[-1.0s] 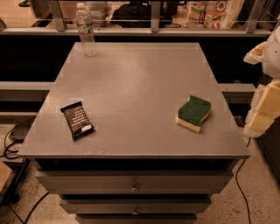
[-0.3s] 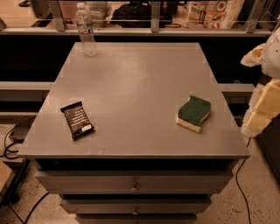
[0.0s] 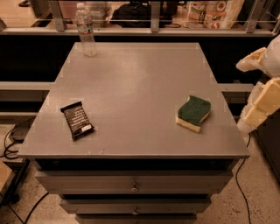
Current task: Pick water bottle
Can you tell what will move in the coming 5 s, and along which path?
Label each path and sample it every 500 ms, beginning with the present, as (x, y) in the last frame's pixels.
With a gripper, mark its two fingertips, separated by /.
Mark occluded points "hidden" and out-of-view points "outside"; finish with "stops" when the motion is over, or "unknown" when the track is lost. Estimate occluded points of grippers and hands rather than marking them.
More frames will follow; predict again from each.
robot gripper: (241, 127)/(238, 66) (221, 109)/(225, 55) (193, 91)/(209, 40) (142, 65)/(174, 23) (138, 65)/(172, 24) (117, 58)/(149, 27) (96, 52)/(126, 31) (92, 55)/(120, 37) (88, 58)/(115, 44) (85, 54)/(109, 40) (81, 49)/(104, 37)

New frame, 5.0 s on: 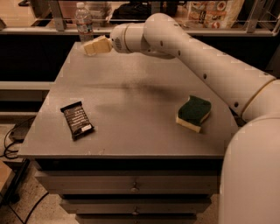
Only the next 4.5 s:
clear plastic water bottle: (86, 30) (86, 30) (86, 30) (86, 30) (86, 30) (86, 30) (86, 30) (86, 31) (85, 24) (86, 17)
robot gripper: (81, 49)/(104, 37) (77, 48)/(98, 38) (74, 49)/(95, 40) (70, 48)/(91, 39) (68, 46)/(89, 38) (68, 44)/(88, 37) (72, 42)/(87, 36) (76, 40)/(86, 36) (77, 34)/(85, 31) (77, 26)/(86, 24)

